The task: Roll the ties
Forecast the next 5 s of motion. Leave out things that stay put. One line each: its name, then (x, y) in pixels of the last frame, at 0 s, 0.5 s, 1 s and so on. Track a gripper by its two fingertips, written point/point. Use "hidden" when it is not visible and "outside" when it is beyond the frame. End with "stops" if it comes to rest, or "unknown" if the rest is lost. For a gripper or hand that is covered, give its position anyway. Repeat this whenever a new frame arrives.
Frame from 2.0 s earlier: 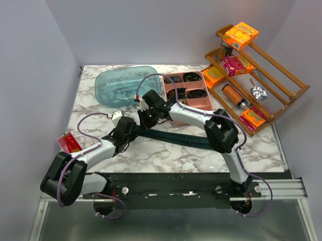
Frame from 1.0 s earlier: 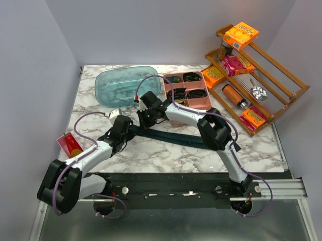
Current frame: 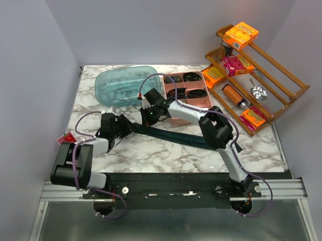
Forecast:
robot's left gripper: (132, 129)/(137, 126) (135, 126)/(136, 126) (133, 130)/(133, 130) (131, 129)/(132, 129) (132, 129)/(132, 129) (135, 129)/(135, 129) (134, 130)/(135, 130) (132, 131)/(132, 131) (139, 133)/(139, 133) (144, 136)/(144, 136) (145, 137)/(152, 139)
robot's right gripper: (142, 129)/(142, 129) (142, 130)/(142, 130) (140, 132)/(140, 132) (138, 132)/(138, 132) (139, 133)/(139, 133) (138, 133)/(138, 133) (138, 134)/(138, 134) (145, 126)/(145, 126) (155, 125)/(155, 125) stops

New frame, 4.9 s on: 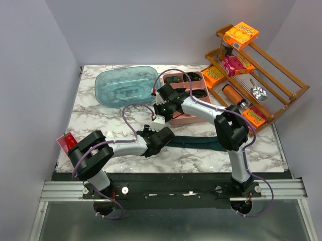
robot's left gripper: (145, 137)/(152, 138) (143, 136)/(154, 137) (131, 132)/(142, 130) (127, 136)/(136, 131) (131, 136)/(139, 132) (137, 135)/(143, 133) (141, 134)/(141, 134) (141, 130)/(141, 130) (142, 130)/(142, 130) (142, 131)/(142, 131) (139, 133)/(139, 133)
robot's right gripper: (156, 125)/(156, 125) (156, 126)/(156, 126) (152, 125)/(152, 125) (143, 133)/(143, 133) (146, 134)/(146, 134) (148, 136)/(148, 136) (148, 136)/(148, 136) (145, 135)/(145, 135) (145, 137)/(145, 137) (144, 137)/(144, 137) (146, 130)/(146, 130)

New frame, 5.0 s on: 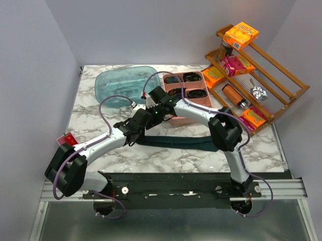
robot's left gripper: (139, 133)/(139, 133) (137, 135)/(137, 135) (144, 139)/(144, 139) (144, 139)/(151, 141) (141, 132)/(152, 134) (125, 132)/(137, 128) (133, 142)/(142, 137) (140, 141)/(144, 139) (142, 138)/(143, 138) (140, 132)/(141, 132) (142, 133)/(143, 133)
robot's right gripper: (147, 128)/(147, 128) (159, 125)/(159, 125) (161, 124)/(161, 124) (162, 123)/(162, 123) (161, 124)/(161, 124) (145, 135)/(145, 135) (148, 140)/(148, 140) (149, 141)/(149, 141) (149, 141)/(149, 141) (145, 137)/(145, 137) (146, 140)/(146, 140)

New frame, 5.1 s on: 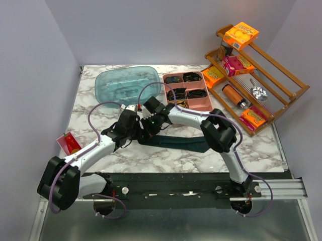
robot's left gripper: (142, 133)/(143, 133) (139, 132)/(140, 132) (136, 136)/(137, 136) (139, 137)/(140, 137) (145, 138)/(145, 138) (147, 138)/(156, 138) (146, 136)/(156, 136) (131, 135)/(142, 132) (134, 138)/(143, 134) (141, 140)/(149, 137) (149, 138)/(149, 137)
robot's right gripper: (146, 140)/(146, 140) (144, 139)/(144, 139) (146, 132)/(146, 132) (158, 127)/(158, 127) (162, 127)/(162, 127) (162, 127)/(162, 127) (162, 129)/(162, 129) (150, 132)/(150, 132) (148, 137)/(148, 137) (153, 140)/(153, 140) (153, 139)/(153, 139)

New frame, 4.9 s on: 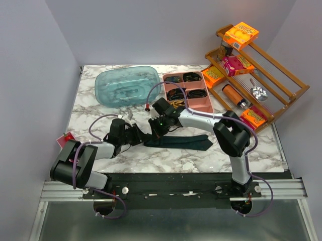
dark green tie: (179, 142) (175, 141) (172, 140) (170, 140) (169, 140) (166, 140) (162, 141) (161, 143) stops
robot's left gripper: (148, 138)/(149, 138) (145, 135)/(146, 134) (143, 134)/(144, 134) (142, 133)/(144, 133) (142, 132)/(144, 132) (141, 132)/(143, 132) (136, 133)/(138, 133) (139, 135)/(140, 136) (142, 138)/(144, 139) (143, 137)/(153, 140) (136, 130)/(148, 130)
robot's right gripper: (153, 139)/(153, 139) (153, 137)/(153, 137) (151, 135)/(151, 135) (151, 136)/(151, 136) (150, 139)/(150, 139) (149, 139)/(149, 139) (156, 128)/(156, 128) (164, 128)/(164, 128) (165, 129)/(165, 129) (163, 128)/(163, 128) (159, 129)/(159, 129)

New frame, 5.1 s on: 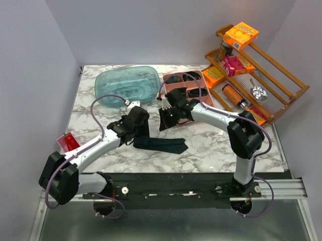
robot's left gripper: (135, 131)/(147, 130) (137, 129)/(149, 129) (137, 130)/(149, 130) (137, 129)/(149, 129) (137, 130)/(149, 130) (136, 130)/(148, 129) (131, 130)/(143, 128) (132, 134)/(143, 131) (129, 132)/(139, 129) (131, 133)/(140, 129) (135, 135)/(143, 133)
robot's right gripper: (161, 129)/(161, 129) (174, 137)/(185, 135) (179, 139)/(185, 139) (181, 138)/(181, 138) (184, 146)/(184, 146) (180, 146)/(190, 145) (177, 153)/(178, 153) (177, 150)/(178, 150) (160, 136)/(161, 135) (147, 138)/(147, 137) (152, 144)/(152, 144)

